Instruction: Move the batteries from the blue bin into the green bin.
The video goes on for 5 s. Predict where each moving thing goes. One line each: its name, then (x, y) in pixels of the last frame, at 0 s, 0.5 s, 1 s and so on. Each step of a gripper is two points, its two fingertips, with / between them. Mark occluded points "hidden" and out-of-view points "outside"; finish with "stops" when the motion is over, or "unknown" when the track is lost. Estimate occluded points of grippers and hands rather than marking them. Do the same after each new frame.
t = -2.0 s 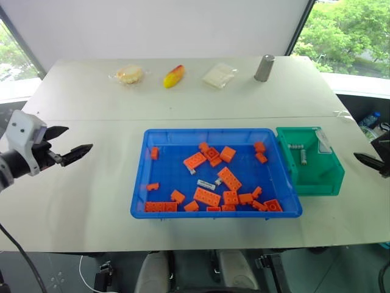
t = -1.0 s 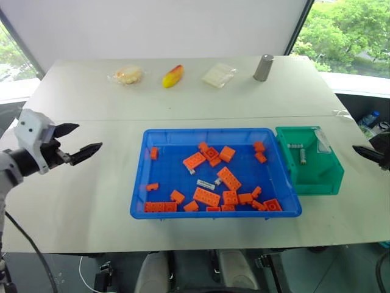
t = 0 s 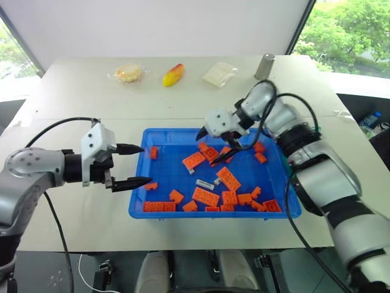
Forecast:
grey battery: (189, 167) (186, 167) (184, 168) (178, 170) (173, 173) (171, 174) (174, 173) (172, 173) (230, 136) hidden hidden
long orange brick: (194, 161) (191, 160) (186, 162) (171, 166) (163, 182) (160, 189) stops
left gripper: (144, 150)/(153, 179) (146, 153)/(155, 181) (145, 151)/(155, 179) (145, 149)/(156, 178) (147, 150)/(157, 179) (146, 149)/(155, 178) (140, 156)/(149, 185) (139, 154)/(149, 183) (148, 149)/(158, 179) (155, 147)/(165, 177) (158, 147)/(168, 176)
right gripper: (196, 140)/(210, 164) (185, 151)/(200, 173) (183, 156)/(191, 171) (170, 156)/(176, 172) (165, 154)/(175, 179) (164, 158)/(177, 184) (162, 165)/(177, 189) (166, 165)/(176, 183) (228, 126)/(230, 146) (260, 133)/(257, 150) (235, 156)/(231, 168)

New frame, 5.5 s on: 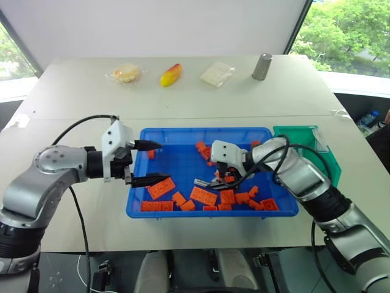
grey battery: hidden hidden hidden (295, 154) (299, 158) (302, 161) hidden hidden hidden (303, 161) (303, 161)
grey battery: (203, 184) (227, 167) (257, 149) (286, 131) (290, 150) hidden hidden hidden hidden (295, 151) (295, 152)
grey battery: (220, 178) (221, 178) (223, 178) (225, 179) (225, 179) (227, 179) (227, 179) (227, 179) (226, 176) (273, 129) (294, 146)
long orange brick: (227, 178) (231, 182) (236, 186) (241, 191) (241, 191) (243, 192) stops
small orange brick: (242, 198) (243, 200) (245, 204) (247, 207) stops
left gripper: (162, 146)/(171, 176) (163, 147)/(171, 177) (164, 149)/(172, 178) (165, 150)/(173, 179) (168, 148)/(175, 178) (171, 146)/(177, 176) (169, 148)/(177, 177) (171, 145)/(179, 175) (172, 143)/(180, 174) (168, 148)/(177, 177) (160, 144)/(169, 173)
right gripper: (209, 179)/(205, 187) (233, 166)/(229, 172) (264, 149)/(260, 155) (294, 132)/(291, 138) (305, 116)/(292, 140) (233, 150)/(235, 179) (224, 149)/(227, 176) (225, 159)/(231, 187) (227, 172)/(228, 179) (275, 128)/(273, 134) (298, 131)/(292, 149)

